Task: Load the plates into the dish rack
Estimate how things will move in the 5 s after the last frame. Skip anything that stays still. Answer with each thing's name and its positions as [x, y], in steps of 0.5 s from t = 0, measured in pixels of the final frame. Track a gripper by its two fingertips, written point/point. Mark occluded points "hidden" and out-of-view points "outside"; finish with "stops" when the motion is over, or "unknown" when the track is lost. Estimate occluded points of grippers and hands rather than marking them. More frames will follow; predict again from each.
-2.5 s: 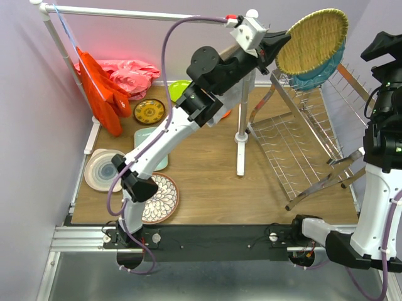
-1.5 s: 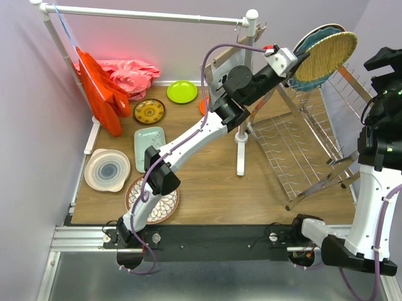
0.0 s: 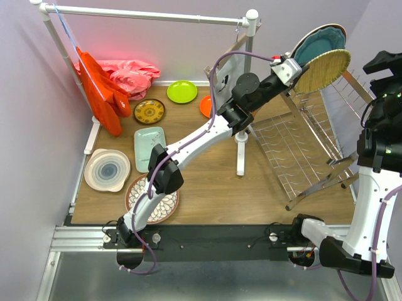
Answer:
orange plate: [215, 107] [215, 107] hidden [215, 107] [215, 107] [215, 107] [215, 107] [215, 107] [214, 108] [207, 115] [200, 133]
robot's left gripper: [306, 64]/[307, 65] [305, 60]/[310, 66] [294, 38]/[309, 54] [215, 80]/[234, 95] [187, 127]/[204, 129] [190, 130]/[202, 125] [203, 119]/[211, 111] [201, 119]/[208, 112] [203, 114]/[204, 113] [196, 116]/[196, 116] [184, 135]/[184, 135]
robot's right gripper: [385, 52]/[401, 77] [385, 52]/[401, 77] [338, 57]/[367, 62] [281, 102]/[293, 79] [226, 151]/[230, 128] [231, 166]/[237, 145] [233, 168]/[238, 147] [228, 162]/[235, 141] [227, 160]/[234, 138] [227, 160]/[233, 137] [218, 165]/[219, 141]

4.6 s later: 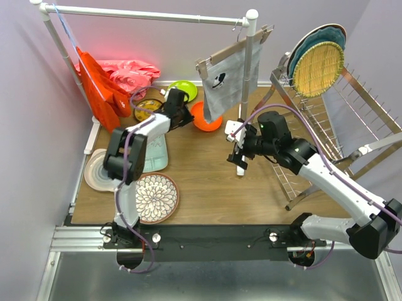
orange plate: [206, 116] [199, 137] [195, 142] [202, 122] [220, 120] [225, 112] [254, 87] [329, 50] hidden hidden hidden
robot's left gripper: [192, 119]/[192, 119] [183, 140]/[183, 140] [177, 141]/[177, 141] [180, 118]/[180, 118] [197, 114]/[197, 114] [200, 108]/[200, 108] [183, 76]/[198, 88] [170, 79]/[188, 91] [181, 87]/[197, 101] [183, 93]/[198, 107] [180, 94]/[196, 108]
robot's right gripper: [227, 160]/[233, 137] [214, 169]/[212, 145] [202, 125]/[215, 100] [228, 121]/[237, 102] [230, 113]/[237, 100] [233, 103]/[233, 103] [271, 66]/[271, 66] [348, 44]/[348, 44] [345, 64]/[345, 64] [337, 67]/[337, 67] [326, 75]/[326, 75]

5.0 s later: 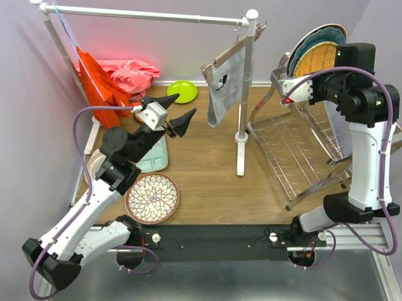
robot's left gripper: [180, 94]/[196, 108] [180, 95]/[195, 108] [179, 95]/[195, 108] [178, 95]/[193, 108] [178, 95]/[194, 109] [178, 96]/[193, 110] [177, 96]/[192, 110] [178, 99]/[193, 112] [172, 106]/[187, 112] [161, 147]/[174, 146] [154, 150]/[167, 145]
robot's right gripper: [326, 75]/[326, 75] [325, 75]/[325, 75] [324, 78]/[324, 78] [324, 78]/[324, 78] [323, 78]/[323, 78] [318, 84]/[317, 80] [318, 79]/[316, 66] [320, 73]/[337, 42] [256, 109]/[266, 82] [225, 172]/[224, 148] [198, 184]/[203, 169]

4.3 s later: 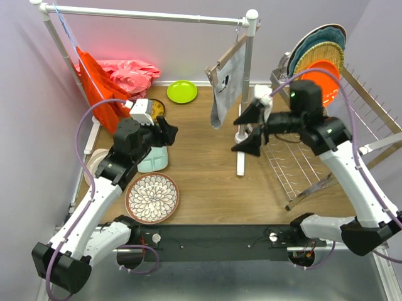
flower-patterned plate with brown rim: [152, 198] [152, 198] [152, 198] [152, 198] [155, 197] [173, 192] [200, 174] [214, 147] [218, 142] [220, 137] [219, 132]
robot's left gripper: [163, 127]/[177, 128] [160, 152]/[173, 149] [143, 145]/[155, 139] [135, 147]/[147, 140] [134, 147]/[146, 139] [141, 143]/[155, 139] [166, 138]/[178, 145] [182, 150]/[191, 159] [190, 149]/[193, 151] [192, 138]/[197, 140] [192, 134]/[197, 135]
robot's right gripper: [232, 148]/[234, 124] [214, 178]/[214, 159] [181, 184]/[192, 175] [168, 188]/[177, 185] [171, 187]/[171, 187] [188, 174]/[188, 174] [217, 156]/[217, 156] [237, 133]/[237, 133] [242, 129]/[242, 129] [245, 125]/[245, 125] [245, 120]/[245, 120]

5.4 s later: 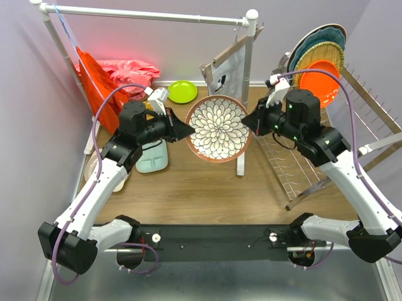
flower-patterned plate with brown rim: [219, 129] [222, 121] [245, 106] [304, 61] [334, 54] [339, 58] [340, 60] [341, 62] [341, 67] [341, 73] [341, 77]
robot's left gripper: [195, 129]/[195, 129] [191, 125]/[191, 125] [212, 106]/[212, 106] [266, 60]/[266, 60] [298, 58]/[298, 58] [304, 63]/[304, 63] [305, 65]/[305, 65] [305, 63]/[305, 63] [307, 71]/[307, 71] [308, 75]/[308, 75] [309, 78]/[309, 78]
robot's right gripper: [243, 119]/[243, 119] [242, 105]/[256, 99] [337, 8]/[378, 8] outside outside outside outside outside outside outside outside

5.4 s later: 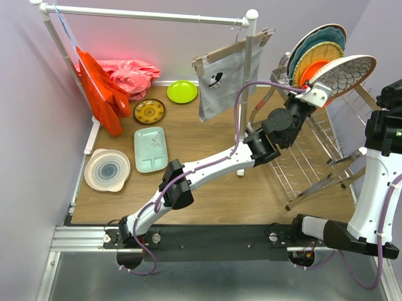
robot's left gripper: [308, 80]/[308, 80] [308, 82]/[308, 82] [308, 82]/[308, 82] [309, 80]/[312, 81] [303, 77]/[319, 82] [298, 70]/[317, 76] [302, 71]/[322, 79] [315, 68]/[329, 75] [317, 71]/[322, 74] [318, 72]/[319, 73] [312, 72]/[318, 74]

